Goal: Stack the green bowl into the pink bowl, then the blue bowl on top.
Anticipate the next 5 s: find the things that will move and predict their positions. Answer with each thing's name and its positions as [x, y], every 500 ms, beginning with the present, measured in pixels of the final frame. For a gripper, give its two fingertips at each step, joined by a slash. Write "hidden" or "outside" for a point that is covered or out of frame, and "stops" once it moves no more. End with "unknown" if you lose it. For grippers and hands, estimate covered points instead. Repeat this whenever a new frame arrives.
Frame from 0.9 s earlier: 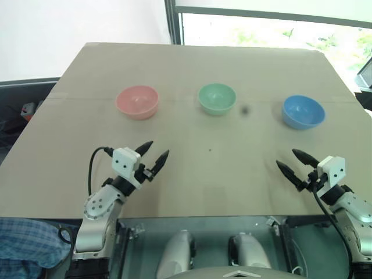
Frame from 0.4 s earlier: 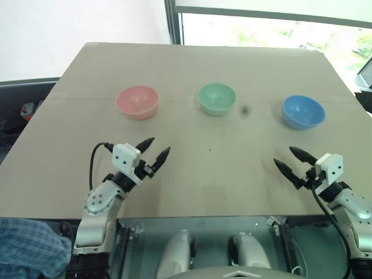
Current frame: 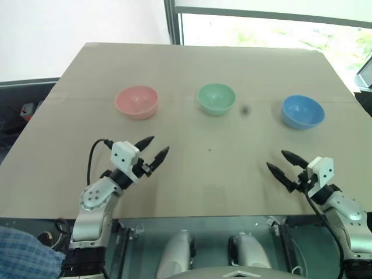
pink bowl: [138, 102] [138, 102] [139, 101] [137, 100] [124, 92] [174, 114] [200, 133] [213, 140] stops
green bowl: [217, 99] [217, 99] [217, 99] [217, 99] [217, 99] [217, 99] [217, 99] [217, 99] [217, 99] [213, 98] [208, 97]
left gripper: [154, 136]/[169, 146] [141, 117]/[157, 127] [139, 108]/[154, 118] [144, 105]/[155, 118] [134, 103]/[143, 111] [174, 129]/[178, 135] [190, 138]/[191, 151] [197, 127]/[195, 152] [158, 121]/[168, 144] [122, 135]/[138, 156] [103, 137]/[124, 156]
right gripper: [281, 151]/[266, 162] [268, 138]/[254, 153] [256, 123]/[242, 140] [256, 117]/[241, 135] [260, 114]/[245, 132] [273, 113]/[258, 131] [282, 119]/[267, 136] [282, 122]/[267, 139] [252, 98]/[239, 115] [223, 95]/[214, 112] [210, 100]/[204, 113]

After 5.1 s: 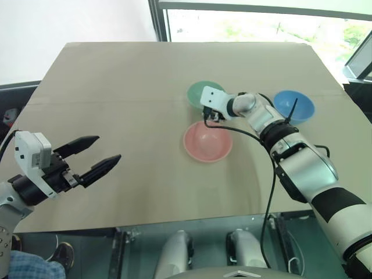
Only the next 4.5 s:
green bowl: [206, 97] [211, 78] [206, 110] [213, 140] stops
blue bowl: [298, 109] [298, 109] [298, 109] [298, 109] [298, 109] [298, 109] [302, 105] [219, 120] [218, 127] [217, 133]
left gripper: [99, 137]/[121, 155] [105, 131]/[126, 149] [112, 121]/[130, 140] [121, 115]/[136, 135] [160, 109]/[169, 136] [163, 105]/[172, 132] [156, 99]/[167, 123] [148, 107]/[158, 124] [142, 109]/[156, 125] [134, 116]/[151, 132]
right gripper: [208, 101]/[202, 113] [209, 94]/[204, 101] [205, 130]/[202, 137] [224, 121]/[220, 143] [303, 113]/[291, 129] [294, 109]/[283, 120] [290, 113]/[285, 117] [214, 140]/[212, 146] [241, 130]/[237, 140] [274, 130]/[269, 141]

